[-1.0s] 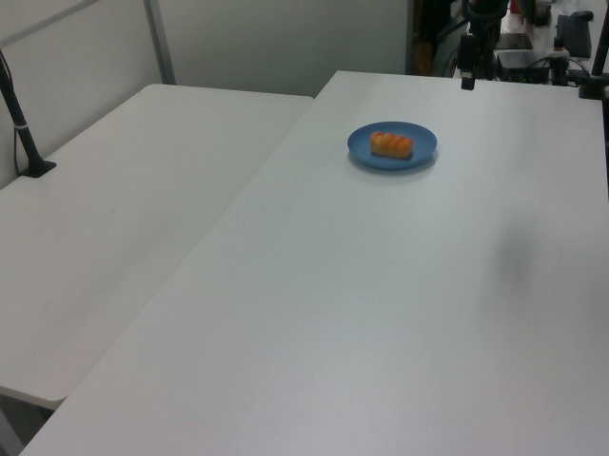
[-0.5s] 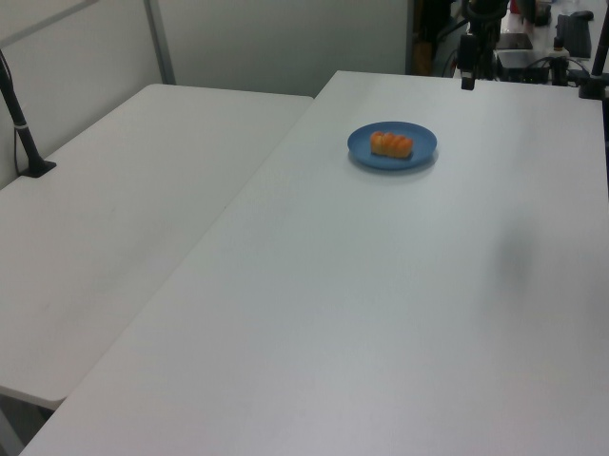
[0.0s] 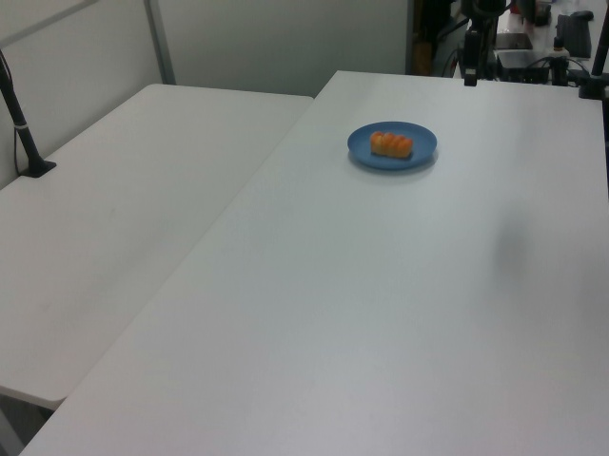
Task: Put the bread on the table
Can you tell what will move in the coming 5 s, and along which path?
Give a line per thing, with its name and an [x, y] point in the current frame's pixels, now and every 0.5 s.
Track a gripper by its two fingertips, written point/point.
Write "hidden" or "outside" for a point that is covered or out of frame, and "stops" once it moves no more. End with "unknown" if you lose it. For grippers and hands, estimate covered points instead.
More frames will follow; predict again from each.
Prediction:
orange bread roll: [391, 145] [391, 145] [391, 145] [391, 145] [391, 145] [391, 145] [391, 145] [391, 145] [390, 139] [387, 131] [376, 149]
gripper: [479, 66]/[470, 86] [469, 54]/[459, 71] [447, 65]/[437, 82] [424, 87]/[413, 104] [409, 112]/[393, 128] [400, 132]/[383, 148] [395, 135]/[380, 149] [393, 142]/[383, 151] [390, 137]/[382, 145] [390, 114]/[383, 121] [378, 143]/[372, 152]

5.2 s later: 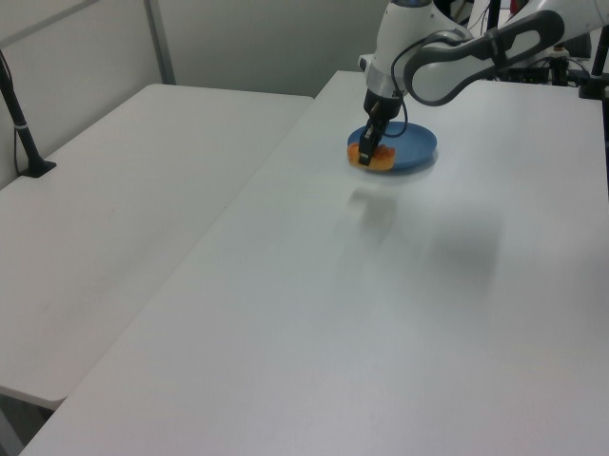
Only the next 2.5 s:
orange bread roll: [371, 157] [361, 180] [357, 193] stops
gripper: [369, 155]/[363, 163] [356, 182]/[349, 191] [360, 186]/[349, 201] [360, 173]/[345, 193] [393, 121]/[376, 141] [455, 81]/[440, 101]

